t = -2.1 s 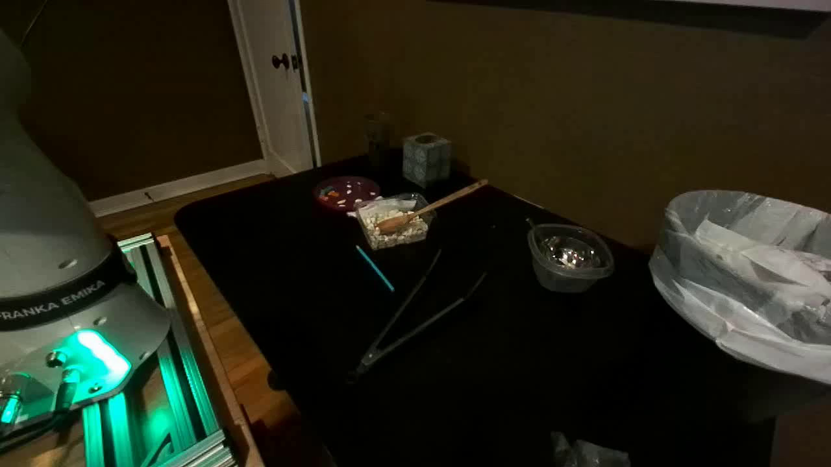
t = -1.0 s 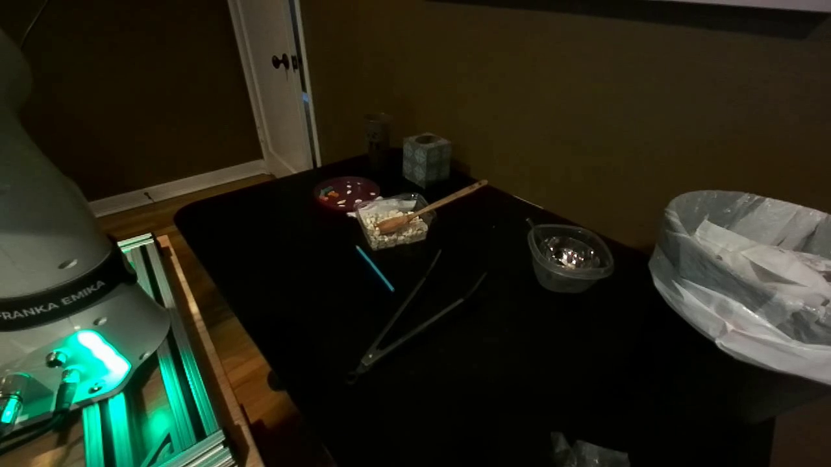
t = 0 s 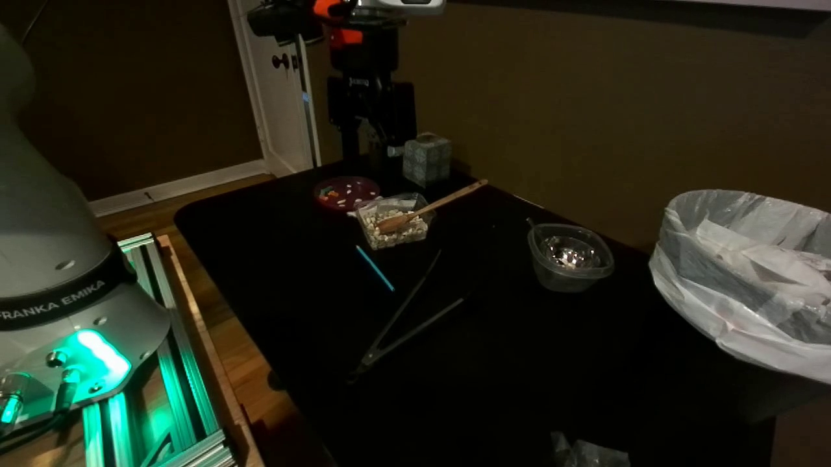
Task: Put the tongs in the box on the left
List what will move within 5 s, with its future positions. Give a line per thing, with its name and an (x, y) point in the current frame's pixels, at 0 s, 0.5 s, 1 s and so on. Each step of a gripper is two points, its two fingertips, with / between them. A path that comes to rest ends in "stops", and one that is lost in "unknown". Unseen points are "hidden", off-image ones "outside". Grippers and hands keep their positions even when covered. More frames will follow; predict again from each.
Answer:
gripper: (393, 174)/(355, 160) (414, 158)/(376, 146) (448, 223)/(417, 199) (411, 311)/(389, 278) (415, 304)/(389, 273) (394, 330)/(362, 303) (404, 344)/(369, 321) (403, 333)/(368, 311) (420, 311)/(384, 291) (432, 309)/(396, 289) (435, 316)/(399, 295)

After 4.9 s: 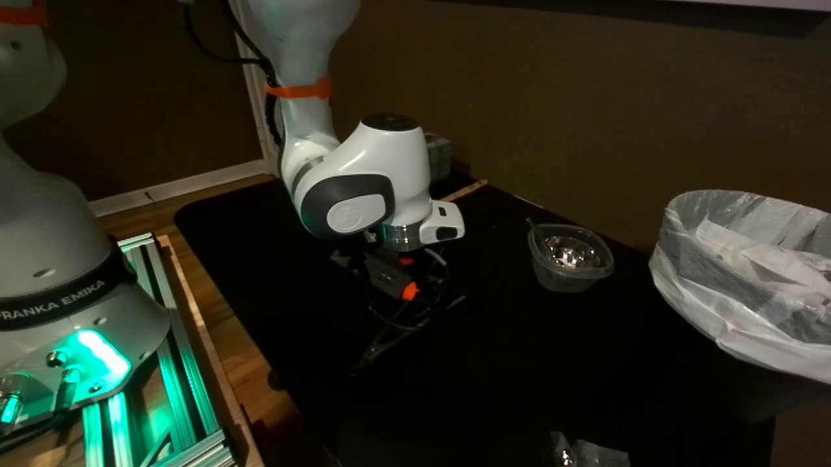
metal tongs with black tips: (417, 311) (418, 311) (419, 309) (425, 276) (446, 224) (454, 174) (452, 145) (442, 133) (393, 102) (382, 93) hidden
gripper: (433, 314)/(397, 293) (435, 326)/(400, 304) (430, 327)/(409, 314) (423, 293)/(420, 291) (439, 232)/(439, 232) (457, 190)/(457, 190) (450, 156)/(450, 156) (443, 148)/(443, 148) (396, 107)/(396, 107) (391, 90)/(391, 90) (388, 92)/(388, 92)

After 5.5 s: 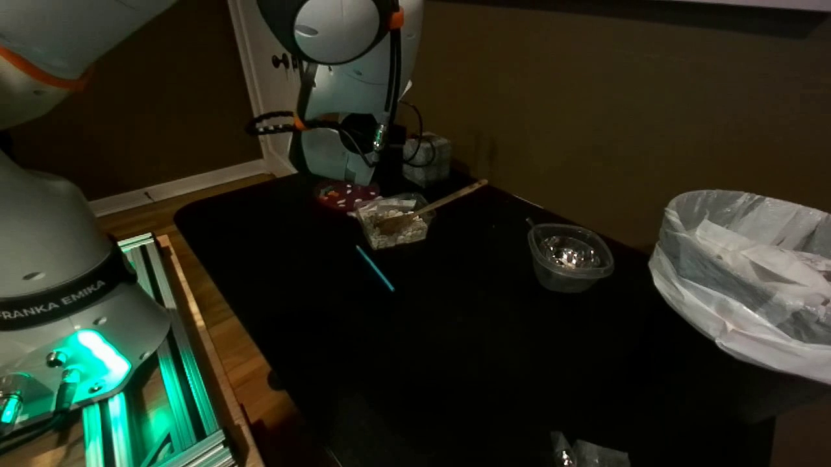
metal tongs with black tips: hidden hidden hidden hidden (383, 99) (388, 105) (392, 106) (391, 106) (396, 109) (409, 118) (419, 127)
gripper: (377, 74)/(377, 74) (379, 81)/(379, 81) (395, 81)/(395, 81) (401, 82)/(401, 82) (400, 87)/(400, 87) (403, 94)/(403, 94) (404, 99)/(404, 99) (400, 93)/(400, 93) (402, 104)/(402, 104) (424, 113)/(424, 113) (428, 124)/(428, 124)

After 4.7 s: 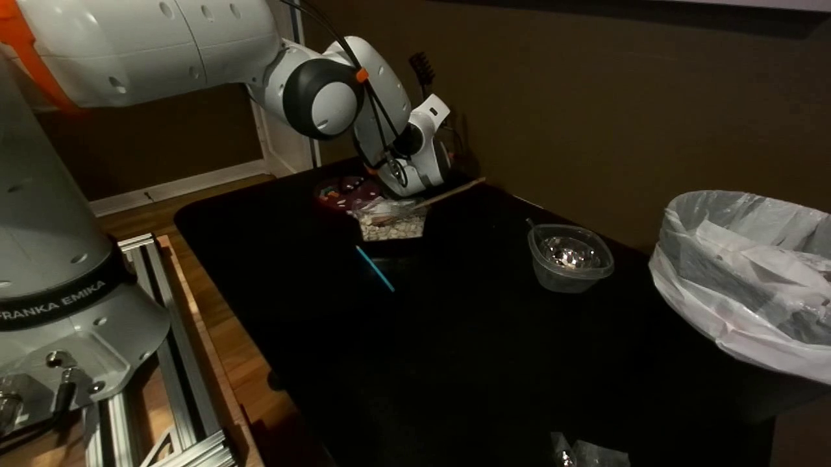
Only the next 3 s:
clear square container of pale food: (391, 219) (381, 214) (380, 218) (379, 231) stops
wooden spoon: (425, 202) (409, 207) (402, 208) stops
gripper: (428, 117)/(428, 117) (426, 132)/(425, 132) (432, 134)/(416, 133) (437, 126)/(411, 120) (437, 110)/(410, 103) (430, 91)/(402, 83) (413, 58)/(383, 49)

